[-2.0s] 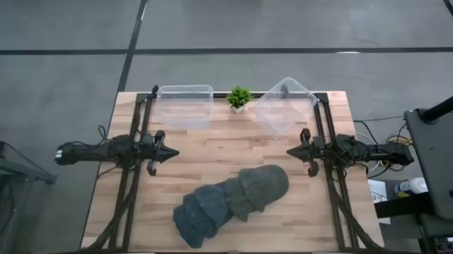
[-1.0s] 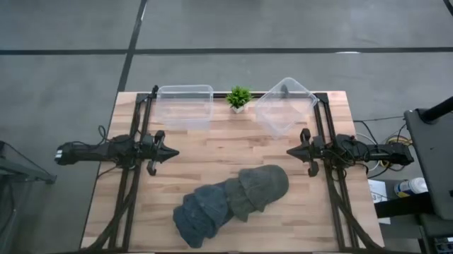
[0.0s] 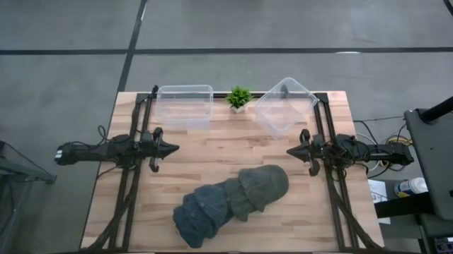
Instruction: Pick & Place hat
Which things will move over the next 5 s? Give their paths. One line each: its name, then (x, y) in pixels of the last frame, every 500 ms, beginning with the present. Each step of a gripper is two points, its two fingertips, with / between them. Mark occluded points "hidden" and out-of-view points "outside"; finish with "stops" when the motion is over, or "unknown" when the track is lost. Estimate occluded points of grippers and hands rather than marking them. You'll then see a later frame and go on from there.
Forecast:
robot's left gripper: (177, 147)/(177, 147) (177, 144)/(177, 144) (175, 140)/(175, 140) (170, 134)/(170, 134) (167, 128)/(167, 128) (168, 130)/(168, 130) stops
robot's right gripper: (287, 152)/(287, 152) (287, 146)/(287, 146) (283, 140)/(283, 140) (278, 144)/(278, 144) (280, 150)/(280, 150) (289, 168)/(293, 165) (286, 175)/(294, 170) (281, 178)/(287, 175) (279, 179)/(284, 177) (280, 178)/(283, 177) (277, 177)/(277, 177)

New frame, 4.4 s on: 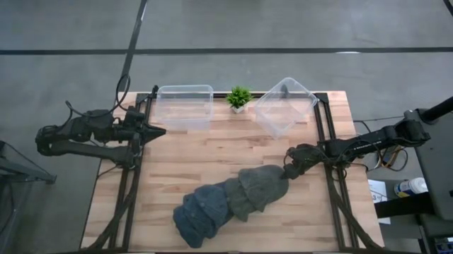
dark green baseball cap: (263, 186) (261, 185) (260, 183) (260, 168) (259, 149) (260, 119) (269, 95) (284, 85) stops
robot's right gripper: (280, 178)/(283, 177) (278, 177)/(279, 177) (279, 175)/(279, 175) (287, 168)/(287, 168) (287, 144)/(287, 144) (288, 118)/(288, 118) (292, 96)/(292, 96) (301, 86)/(301, 86) stops

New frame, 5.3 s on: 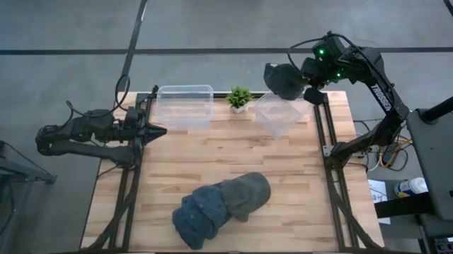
dark green baseball cap: (285, 80) (285, 88) (286, 96) (285, 106) (280, 109) stops
robot's right gripper: (305, 81)/(305, 81) (306, 85)/(306, 85) (304, 91)/(304, 91) (304, 102)/(304, 102) (296, 103)/(296, 103) (290, 106)/(290, 106) (287, 103)/(288, 100) (289, 96)/(292, 88) (281, 98)/(285, 92) (288, 132)/(293, 127) (273, 164)/(279, 160)

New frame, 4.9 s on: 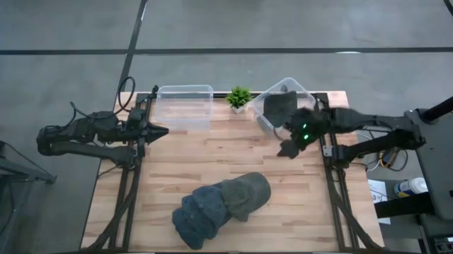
dark green baseball cap: (246, 195) (246, 195) (246, 195) (246, 195) (247, 194) (253, 186) (269, 149) (280, 117) (281, 105) (281, 93) (279, 92)
robot's right gripper: (277, 157)/(282, 153) (267, 181)/(274, 176) (263, 186)/(269, 183) (259, 189)/(264, 187) (263, 189)/(263, 189) (272, 183)/(272, 183) (293, 155)/(293, 155) (311, 117)/(311, 117) (312, 100)/(312, 100) (311, 95)/(311, 95) (297, 99)/(297, 98)

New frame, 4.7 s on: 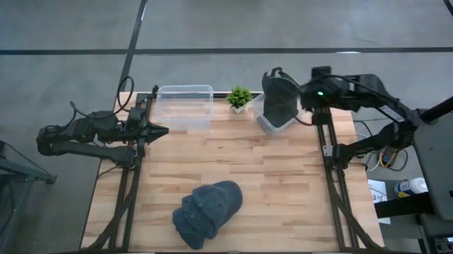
dark green baseball cap: (281, 88) (277, 94) (273, 100) (269, 105) (274, 99) (281, 92) (280, 95) (277, 99) (274, 104) stops
robot's left gripper: (171, 130)/(171, 131) (171, 130)/(171, 131) (171, 130)/(171, 131) (171, 130)/(171, 132) (170, 129)/(171, 131) (170, 129)/(171, 131) (170, 129)/(171, 131) (170, 128)/(171, 129) (170, 128)/(171, 129) (170, 128)/(171, 129) (177, 140)/(177, 141)
robot's right gripper: (306, 95)/(306, 95) (293, 102)/(293, 102) (289, 105)/(288, 104) (283, 108)/(283, 108) (295, 101)/(295, 101) (310, 91)/(310, 91) (296, 99)/(296, 99) (292, 107)/(292, 107) (289, 112)/(289, 112) (290, 109)/(290, 104) (292, 96)/(296, 88)

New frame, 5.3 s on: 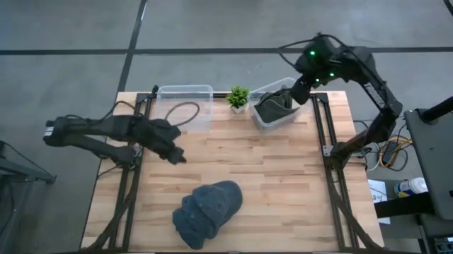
blue baseball cap: (217, 202) (217, 202) (217, 202) (217, 202) (219, 202) (221, 196) (222, 185) (216, 158) (211, 145) (192, 101) (189, 100)
robot's left gripper: (183, 159)/(184, 159) (183, 190)/(187, 190) (191, 200)/(200, 199) (188, 202)/(197, 200) (193, 200)/(202, 197) (203, 192)/(208, 191) (214, 182)/(215, 182) (214, 150)/(214, 150) (200, 126)/(200, 126) (176, 82)/(176, 82) (177, 79)/(177, 79)
robot's right gripper: (292, 90)/(297, 83) (300, 96)/(307, 85) (300, 99)/(307, 87) (300, 100)/(305, 88) (300, 100)/(306, 88) (300, 99)/(306, 88) (302, 99)/(307, 88) (301, 101)/(306, 92) (292, 103)/(294, 94) (289, 103)/(291, 94) (288, 101)/(290, 93)

